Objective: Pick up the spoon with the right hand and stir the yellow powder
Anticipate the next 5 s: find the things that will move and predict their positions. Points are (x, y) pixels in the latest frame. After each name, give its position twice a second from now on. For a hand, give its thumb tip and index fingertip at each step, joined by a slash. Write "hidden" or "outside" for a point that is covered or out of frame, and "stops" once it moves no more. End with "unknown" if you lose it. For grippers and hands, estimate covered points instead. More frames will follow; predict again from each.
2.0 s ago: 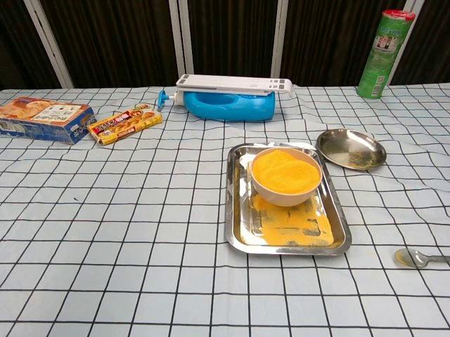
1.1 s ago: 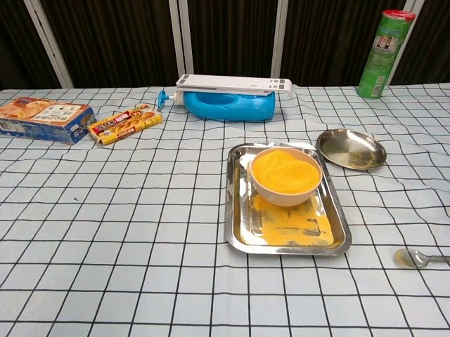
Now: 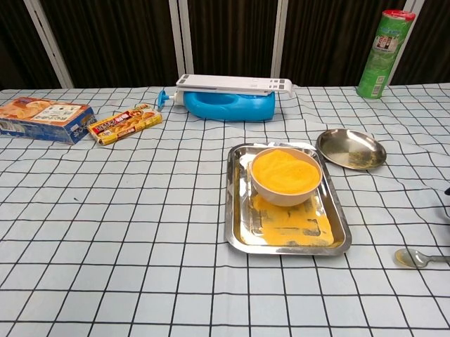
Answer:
metal spoon: (432, 259) (431, 258) (431, 257) (431, 258) (431, 259) (430, 256) (425, 237) (412, 185) (364, 165) (329, 162) (323, 165)
right five-fingered robot hand: outside outside outside outside (449, 266)/(449, 253) (449, 263)/(449, 252) (447, 243)/(447, 233) (438, 190)/(436, 183) (386, 168)/(383, 160) (350, 164)/(348, 157) (342, 167)/(338, 158)

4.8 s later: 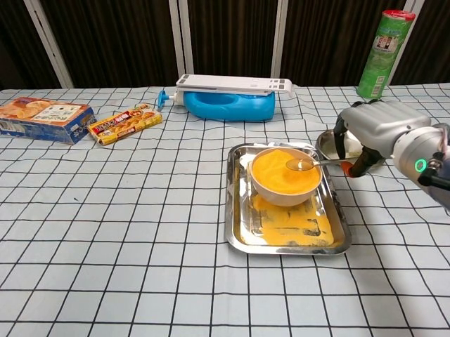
metal spoon: (323, 163) (323, 168) (323, 168) (323, 168) (323, 169) stops
right five-fingered robot hand: (343, 165)/(342, 158) (341, 169)/(335, 159) (348, 176)/(340, 162) (356, 183)/(345, 167) (360, 192)/(348, 175) (353, 182)/(347, 161) (343, 176)/(342, 156) (337, 176)/(338, 160) (336, 176)/(338, 162) (336, 175)/(340, 164) (336, 176)/(342, 167)

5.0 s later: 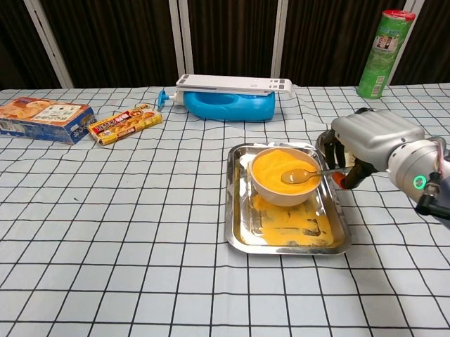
metal spoon: (322, 173) (321, 168) (320, 164) (318, 153) (320, 140) (321, 146) (316, 157) (317, 146) (326, 146) (317, 148) (310, 148)
right five-fingered robot hand: (336, 176)/(342, 167) (335, 171)/(344, 164) (334, 167)/(346, 161) (333, 154)/(335, 147) (336, 137)/(331, 130) (333, 145)/(328, 137) (326, 159)/(321, 150) (327, 143)/(321, 136) (338, 143)/(331, 136) (327, 146)/(321, 138) (318, 146)/(313, 139)

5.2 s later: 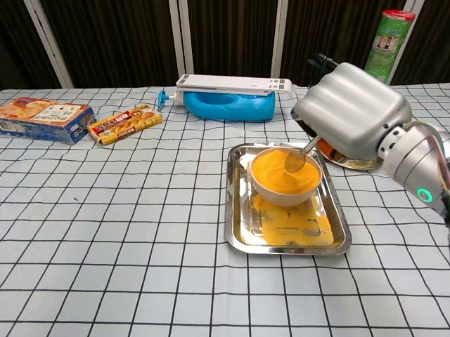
metal spoon: (311, 145) (307, 160) (323, 150) (315, 157) (320, 155) (321, 147) (324, 142) (321, 151) (318, 139) (323, 131) (347, 122)
right five-fingered robot hand: (319, 143)/(314, 136) (316, 160)/(311, 152) (337, 146)/(330, 139) (326, 154)/(320, 147) (331, 153)/(325, 145) (333, 144)/(327, 137) (336, 139)/(330, 132) (329, 152)/(323, 144) (327, 138)/(322, 129) (334, 129)/(329, 120) (359, 120)/(355, 112)

